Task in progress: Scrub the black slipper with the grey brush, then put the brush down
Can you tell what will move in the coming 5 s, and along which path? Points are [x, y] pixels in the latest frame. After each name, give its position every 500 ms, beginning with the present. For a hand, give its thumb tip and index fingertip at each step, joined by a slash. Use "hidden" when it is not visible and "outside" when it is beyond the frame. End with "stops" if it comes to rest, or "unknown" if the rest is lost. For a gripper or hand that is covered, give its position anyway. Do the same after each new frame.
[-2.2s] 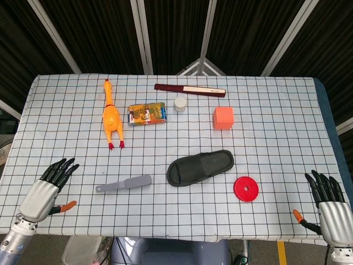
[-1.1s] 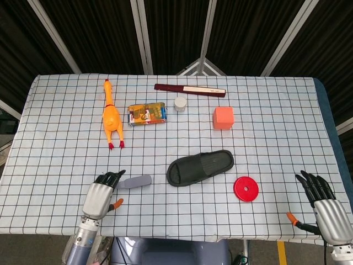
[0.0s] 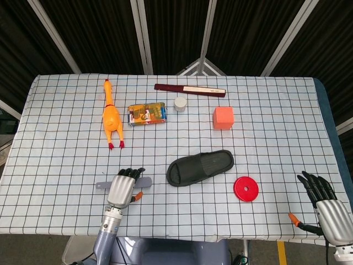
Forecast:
grey brush: [124, 184] [124, 185] [125, 187] [124, 186] [125, 176] [136, 165] [147, 163] [156, 164] [163, 164] [168, 164] [176, 164]
left robot hand: [142, 193]/[145, 169] [141, 191]/[143, 172] [143, 190]/[144, 175] [142, 188]/[142, 177] [141, 178]/[140, 167] [153, 167]/[152, 156] [165, 165]/[163, 154] [174, 166]/[173, 155] [180, 168]/[180, 156] [185, 167]/[185, 156] [193, 167]/[193, 156]
right robot hand: [289, 214]/[298, 176] [289, 214]/[297, 176] [289, 215]/[298, 176] [288, 214]/[297, 176] [282, 210]/[283, 177] [241, 209]/[223, 190] [217, 202]/[199, 186] [206, 194]/[189, 179] [206, 194]/[190, 179] [207, 196]/[192, 181] [208, 198]/[192, 183]

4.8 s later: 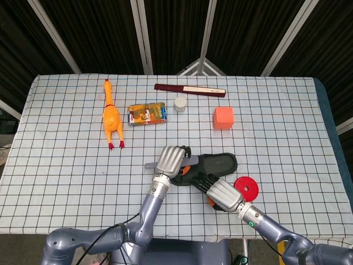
grey brush: [172, 163] [181, 164] [180, 166] [177, 166] [184, 167] [177, 168] [172, 167] [157, 168] [122, 178] [104, 187] [103, 187]
black slipper: [202, 169] [207, 174] [208, 175] [207, 176] [209, 179] [208, 180] [207, 180] [205, 180] stops
left robot hand: [190, 166]/[190, 156] [198, 168]/[198, 158] [197, 169]/[197, 160] [195, 170]/[195, 160] [202, 171]/[202, 162] [194, 173]/[195, 163] [190, 172]/[190, 162] [175, 173]/[176, 164] [140, 183]/[142, 174] [122, 194]/[127, 182] [123, 197]/[134, 177]
right robot hand: [208, 198]/[192, 183] [207, 199]/[192, 185] [206, 200]/[190, 185] [205, 201]/[189, 186] [204, 202]/[188, 187] [203, 204]/[185, 188] [207, 203]/[189, 185] [225, 200]/[209, 175] [257, 197]/[249, 165] [280, 194]/[281, 160] [281, 195]/[282, 160]

